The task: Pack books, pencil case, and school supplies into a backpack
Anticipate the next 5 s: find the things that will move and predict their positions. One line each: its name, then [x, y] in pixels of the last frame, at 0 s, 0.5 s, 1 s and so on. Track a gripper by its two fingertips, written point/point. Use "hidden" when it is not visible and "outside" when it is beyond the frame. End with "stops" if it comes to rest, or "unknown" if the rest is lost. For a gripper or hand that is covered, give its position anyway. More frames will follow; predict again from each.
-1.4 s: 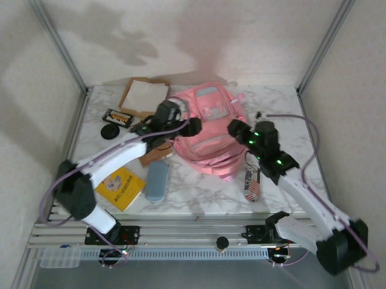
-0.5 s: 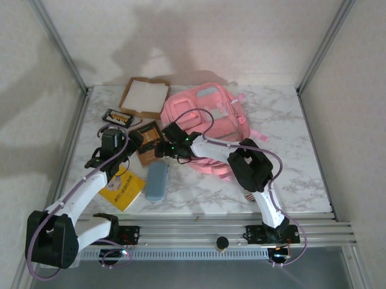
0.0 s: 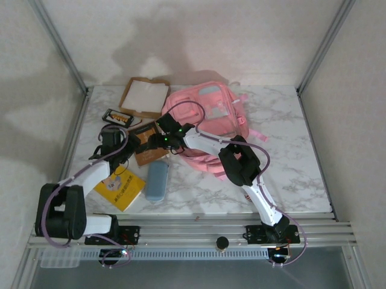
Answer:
brown and black book: [148, 143] [147, 142] [146, 141] [145, 140] [156, 123] [166, 114] [176, 115] [191, 117] [198, 114] [203, 112] [209, 112]
robot's left gripper: [131, 150]/[141, 140] [136, 152]/[143, 145] [136, 151]/[142, 144] [135, 151]/[142, 144] [121, 131]/[132, 120] [159, 133]/[166, 128] [172, 132]/[173, 131] [189, 134]/[189, 133] [192, 130]/[193, 129] [198, 130]/[198, 130] [198, 130]/[200, 130]
robot's right gripper: [152, 143]/[166, 142] [154, 142]/[168, 142] [152, 142]/[162, 142] [154, 140]/[154, 140] [156, 123]/[157, 123] [178, 117]/[179, 117] [188, 119]/[191, 120] [195, 122]/[202, 128] [211, 121]/[217, 128] [213, 120]/[215, 127] [217, 123]/[218, 124]

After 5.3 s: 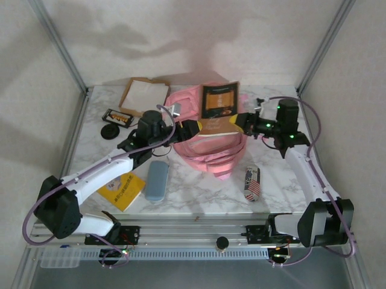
brown and black book: [220, 109] [259, 115] [267, 118] [269, 120] [270, 122] [235, 137] [210, 135] [204, 128] [203, 129] hidden hidden
robot's left gripper: [198, 129]/[204, 128] [211, 130]/[221, 138] [223, 135]/[233, 149] [225, 136]/[231, 145] [226, 132]/[227, 133] [216, 107]/[217, 108] [217, 107]/[218, 107] [218, 108]/[219, 109] [218, 109]/[219, 109] [218, 107]/[219, 108] [216, 110]/[222, 114]
robot's right gripper: [231, 119]/[232, 119] [270, 121]/[270, 122] [271, 126]/[272, 127] [270, 128]/[271, 129] [273, 130]/[274, 131] [249, 140]/[250, 141] [215, 141]/[216, 141] [216, 127]/[225, 132] [207, 144]/[214, 148] [203, 122]/[208, 124] [222, 127]/[229, 131]

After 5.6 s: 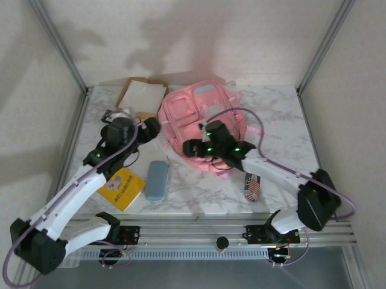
yellow book: [117, 185] [117, 185] [117, 185] [129, 176] [135, 173] [135, 172] [134, 172] [134, 171] [134, 162] [147, 135] [161, 127]
blue pencil case: [157, 181] [157, 181] [157, 181] [164, 181] [169, 183] stops
robot's left gripper: [145, 129]/[160, 122] [99, 179]/[112, 160] [104, 189]/[113, 173] [121, 168]/[128, 156] [114, 176]/[123, 163] [118, 180]/[126, 170] [118, 180]/[126, 171] [119, 180]/[126, 171] [116, 171]/[128, 157] [125, 153]/[138, 141] [155, 143]/[163, 137]
robot's right gripper: [185, 145]/[197, 145] [141, 165]/[153, 161] [127, 168]/[139, 164] [136, 169]/[150, 164] [133, 162]/[150, 158] [135, 165]/[147, 162] [135, 163]/[143, 161] [140, 161]/[142, 161] [136, 152]/[137, 152] [155, 121]/[156, 121] [172, 116]/[172, 116]

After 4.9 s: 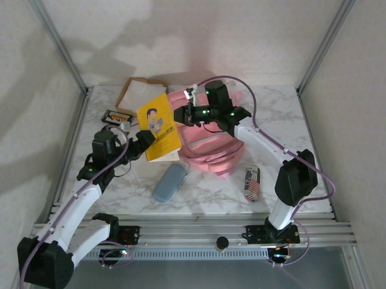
yellow book: [159, 127] [170, 126] [181, 124] [194, 118] [219, 115] [261, 119] [265, 119] [265, 122] [244, 125] [224, 128] [204, 131]
robot's left gripper: [150, 143]/[158, 136] [166, 140]/[169, 139] [180, 137]/[181, 136] [189, 131]/[190, 131] [193, 126]/[201, 127] [216, 137]/[227, 147] [219, 136]/[229, 148] [225, 139]/[225, 139] [212, 108]/[212, 109] stops
robot's right gripper: [170, 116]/[170, 116] [182, 116]/[183, 116] [189, 123]/[199, 128] [203, 123]/[205, 125] [235, 118]/[236, 119] [266, 126]/[267, 127] [270, 126]/[271, 127] [269, 129]/[270, 131] [257, 137]/[259, 138] [219, 143]/[219, 144] [216, 124]/[223, 129]

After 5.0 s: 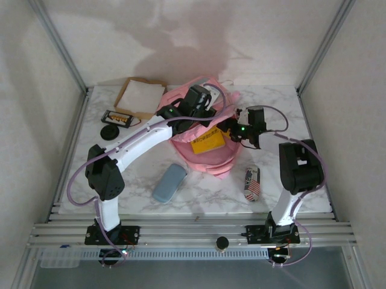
yellow book: [204, 131] [203, 132] hidden hidden hidden hidden hidden [196, 122] hidden hidden hidden
robot's left gripper: [213, 109]/[214, 110] [214, 109]/[214, 110] [216, 109]/[216, 109] [217, 108]/[217, 109] [218, 110]/[219, 110] [219, 111]/[219, 111] [219, 110]/[219, 110] [219, 110]/[219, 110] [220, 109]/[220, 110] [216, 118]/[226, 121] [160, 122]/[172, 120]
robot's right gripper: [216, 124]/[223, 129] [208, 145]/[219, 149] [199, 132]/[205, 135] [210, 125]/[217, 128] [215, 126]/[224, 136] [216, 118]/[221, 127] [221, 117]/[222, 118] [215, 124]/[216, 124] [218, 121]/[226, 126] [243, 127]/[253, 133] [186, 156]/[199, 157]

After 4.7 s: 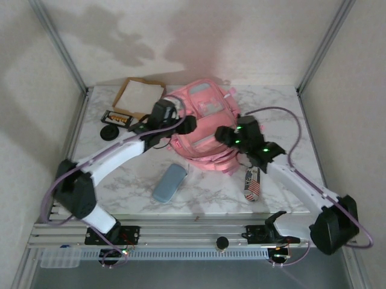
pink backpack: [202, 123] [203, 122] [208, 116] [208, 116] [208, 116] [208, 116] [208, 116] [209, 116] [209, 116] [206, 115] [200, 114]
robot's left gripper: [187, 122]/[199, 123] [152, 130]/[164, 126] [154, 134]/[165, 127] [161, 136]/[171, 128] [163, 138]/[173, 130] [164, 140]/[175, 132] [165, 140]/[176, 132] [179, 147]/[187, 140] [189, 142]/[191, 140] [183, 138]/[183, 138] [170, 136]/[175, 130]
robot's right gripper: [219, 130]/[231, 133] [185, 157]/[198, 158] [220, 141]/[233, 143] [192, 153]/[200, 154] [190, 155]/[197, 157] [192, 149]/[195, 151] [194, 147]/[194, 148] [196, 146]/[197, 146] [197, 149]/[197, 149] [209, 149]/[209, 149] [218, 152]/[218, 152]

